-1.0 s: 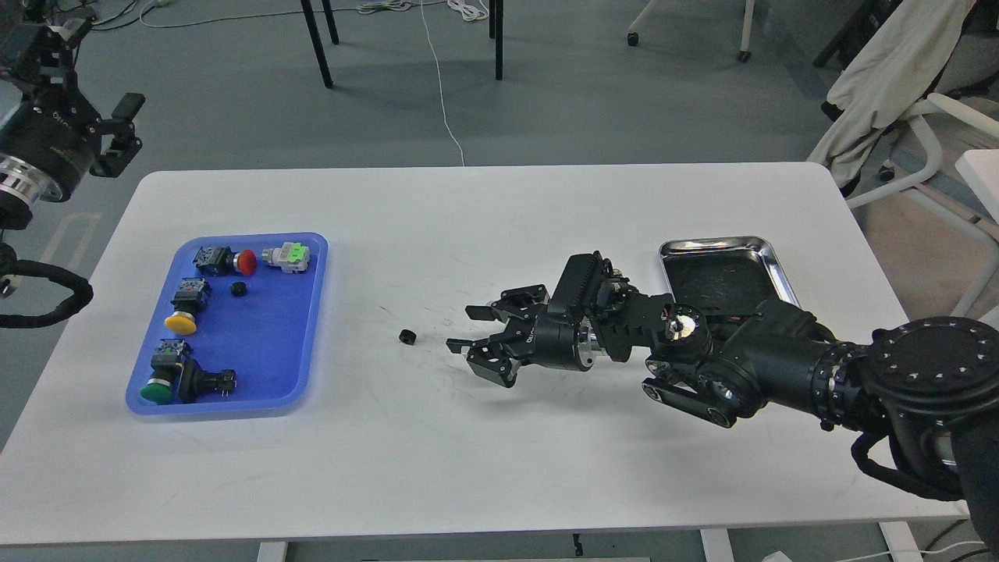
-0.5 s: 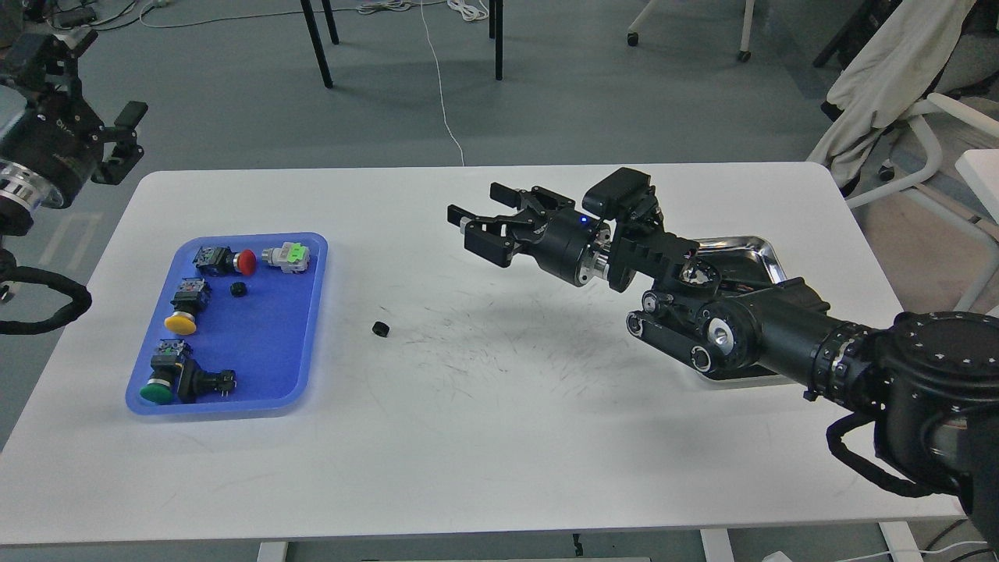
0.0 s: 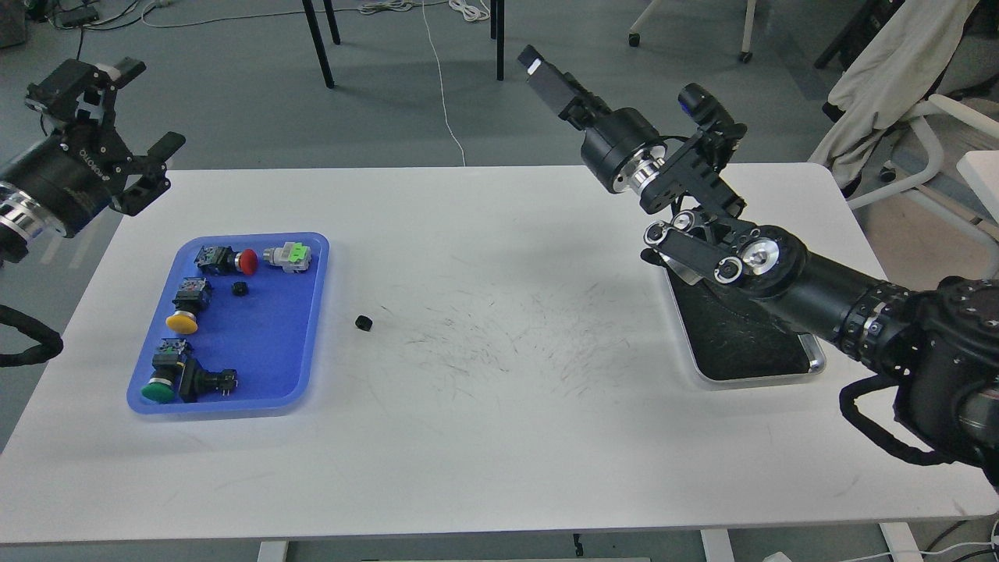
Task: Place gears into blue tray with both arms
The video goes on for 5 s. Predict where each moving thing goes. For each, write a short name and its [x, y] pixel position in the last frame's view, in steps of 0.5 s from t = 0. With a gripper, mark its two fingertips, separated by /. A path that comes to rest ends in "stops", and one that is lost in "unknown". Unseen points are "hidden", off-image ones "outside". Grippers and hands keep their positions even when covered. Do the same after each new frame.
small black gear: [364, 323] [370, 326] [381, 329] [381, 329] [381, 329] [381, 329] [385, 331] [386, 331] [387, 332] [389, 333] [366, 308]
robot's left gripper: [139, 66]/[179, 133] [213, 121]/[222, 175] [323, 237]/[301, 260] [385, 303]/[356, 301] [389, 327]/[358, 310] [397, 335]/[371, 316] [408, 341]/[383, 321] [398, 333]/[377, 319] [398, 337]/[378, 322] [398, 332]/[386, 323] [393, 330]/[388, 327]
robot's right gripper: [534, 53]/[568, 79] outside/[767, 18] [903, 23]/[875, 85] [921, 48]/[889, 108] [922, 47]/[890, 108] [922, 47]/[891, 108] [941, 54]/[909, 115] [941, 56]/[909, 116] [940, 59]/[910, 119] [940, 67]/[910, 126] [939, 71]/[910, 130]

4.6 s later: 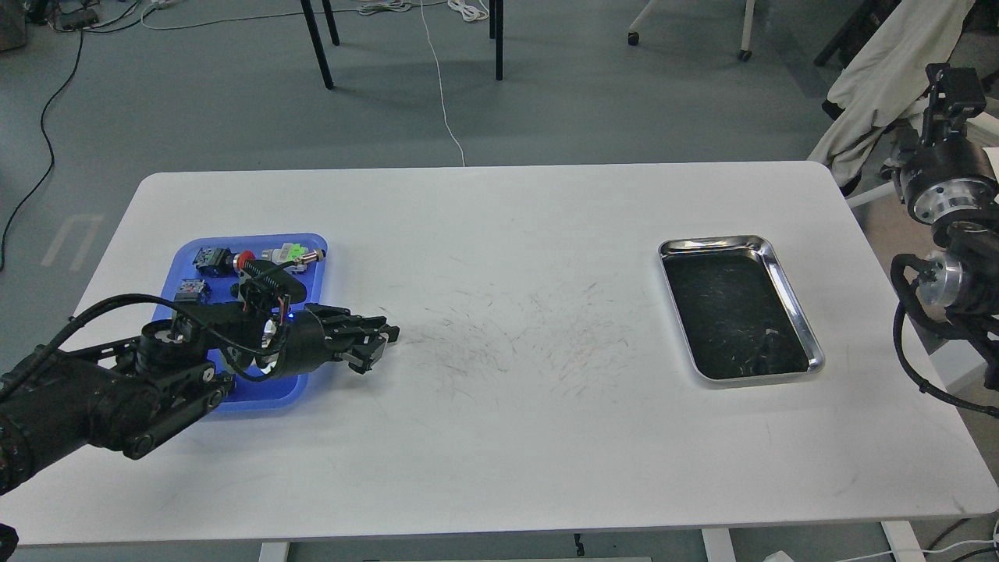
small black gear: [390, 333] [360, 301] [307, 250] [265, 296] [251, 316] [248, 322] [240, 330] stops
robot's left gripper: [399, 332]/[389, 325] [387, 327]/[383, 324] [299, 242]/[294, 240] [266, 288]/[262, 286] [256, 312]/[249, 308] [261, 315]/[239, 305] [262, 297]/[232, 288] [219, 162]/[187, 183] [146, 72]/[164, 127] [146, 74]/[194, 133] [169, 77]/[218, 137]
robot's right gripper: [940, 69]/[910, 128] [938, 75]/[910, 134] [934, 80]/[907, 138] [934, 77]/[908, 135] [932, 77]/[906, 135] [931, 77]/[906, 135] [925, 78]/[900, 136] [908, 74]/[882, 133] [888, 64]/[860, 124] [865, 69]/[822, 132] [821, 88]/[775, 147]

